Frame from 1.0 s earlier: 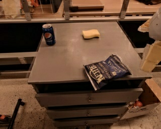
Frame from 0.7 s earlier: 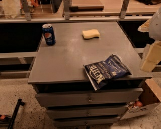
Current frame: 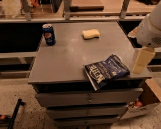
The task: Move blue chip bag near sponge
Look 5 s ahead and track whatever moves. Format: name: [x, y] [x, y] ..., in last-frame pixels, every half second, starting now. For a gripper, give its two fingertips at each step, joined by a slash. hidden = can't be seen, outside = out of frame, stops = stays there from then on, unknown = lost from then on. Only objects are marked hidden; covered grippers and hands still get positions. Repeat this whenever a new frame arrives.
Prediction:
blue chip bag: [106, 72] [106, 72] [106, 72] [106, 72] [106, 71] [108, 70] [112, 65] [115, 60] [120, 53] [120, 48] [116, 44]
robot gripper: [136, 73]/[128, 36] [125, 78]/[123, 43] [117, 79]/[116, 51] [114, 77]/[113, 57] [113, 76]/[112, 62] [114, 73]/[113, 64] [117, 68]/[116, 60] [120, 62]/[119, 56] [124, 55]/[123, 49] [124, 51]/[123, 45] [120, 47]/[119, 41]

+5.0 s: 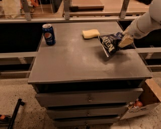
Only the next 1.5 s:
blue chip bag: [116, 44] [110, 42] [107, 41] [106, 40]
robot gripper: [120, 47]/[119, 41] [115, 45]/[114, 39] [112, 43]/[112, 38] [111, 42]/[110, 37]

